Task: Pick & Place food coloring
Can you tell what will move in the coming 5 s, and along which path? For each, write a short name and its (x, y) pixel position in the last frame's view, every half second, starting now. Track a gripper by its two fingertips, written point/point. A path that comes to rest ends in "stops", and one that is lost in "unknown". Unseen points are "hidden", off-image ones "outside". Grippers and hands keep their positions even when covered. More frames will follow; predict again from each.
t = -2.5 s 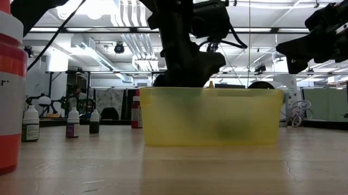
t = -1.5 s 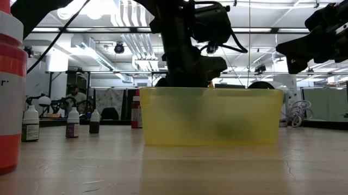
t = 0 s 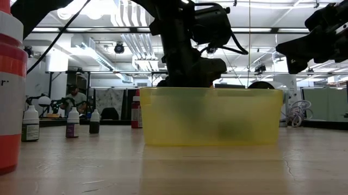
robot's left gripper: (187, 121)/(194, 120) (186, 112)/(191, 111) (187, 89)/(192, 85) (171, 81)/(175, 77) (126, 82)/(127, 79) (97, 82)/(92, 79) (96, 85)/(88, 84) (103, 98)/(96, 97) (103, 110)/(96, 109) (100, 116)/(93, 116) (102, 117)/(95, 117)

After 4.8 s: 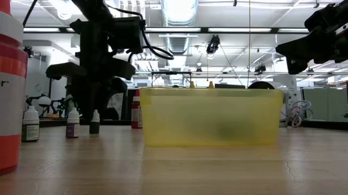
dark green food coloring bottle: (95, 122) (95, 122) (112, 103) (129, 83) (148, 74) (161, 78) (166, 83) (173, 93) (180, 103) (186, 114) hidden
robot's left gripper: (100, 118)/(93, 117) (102, 117)/(96, 117) (100, 115)/(98, 115) (123, 82)/(122, 82) (150, 70)/(150, 69) (161, 77)/(161, 76) (166, 73)/(167, 71) (176, 79)/(176, 77) (180, 95)/(181, 94) (184, 107)/(185, 106) (186, 115)/(185, 115)

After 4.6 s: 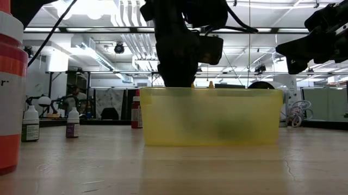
robot's left gripper: (184, 109)/(185, 108) (186, 115)/(186, 115) (188, 115)/(187, 115) (188, 115)/(187, 115) (191, 114)/(190, 114) (188, 115)/(187, 114) (185, 108)/(183, 107) (176, 91)/(174, 90) (151, 67)/(147, 64) (99, 66)/(92, 63) (81, 87)/(72, 85)

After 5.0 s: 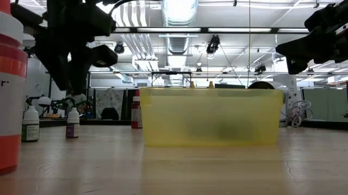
purple food coloring bottle: (73, 123) (73, 123) (73, 123) (73, 123) (76, 119) (106, 93) (142, 61) (162, 67) (181, 76) (194, 96) (196, 105)
robot's left gripper: (81, 87)/(72, 85) (83, 100)/(75, 99) (86, 107)/(77, 107) (85, 118)/(77, 118) (84, 118)/(78, 118) (103, 94)/(99, 94) (146, 60)/(143, 59) (170, 56)/(167, 55) (183, 68)/(180, 67) (193, 87)/(191, 86) (192, 104)/(190, 104)

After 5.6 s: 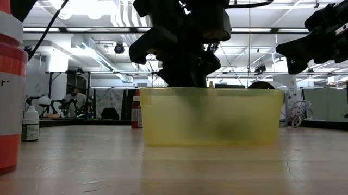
robot's left gripper: (199, 102)/(197, 102) (199, 110)/(197, 110) (202, 107)/(199, 108) (202, 107)/(199, 108) (206, 109)/(204, 109) (207, 107)/(204, 107) (206, 112)/(203, 111) (206, 112)/(204, 112) (207, 112)/(203, 112) stops

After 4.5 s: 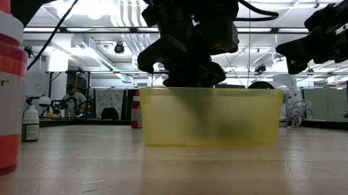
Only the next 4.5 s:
robot's left gripper: (205, 113)/(201, 113) (205, 111)/(201, 111) (205, 103)/(201, 103) (200, 81)/(197, 80) (180, 36)/(176, 33) (132, 36)/(126, 32) (73, 63)/(65, 59) (62, 81)/(44, 76) (57, 90)/(33, 84) (55, 106)/(30, 102)

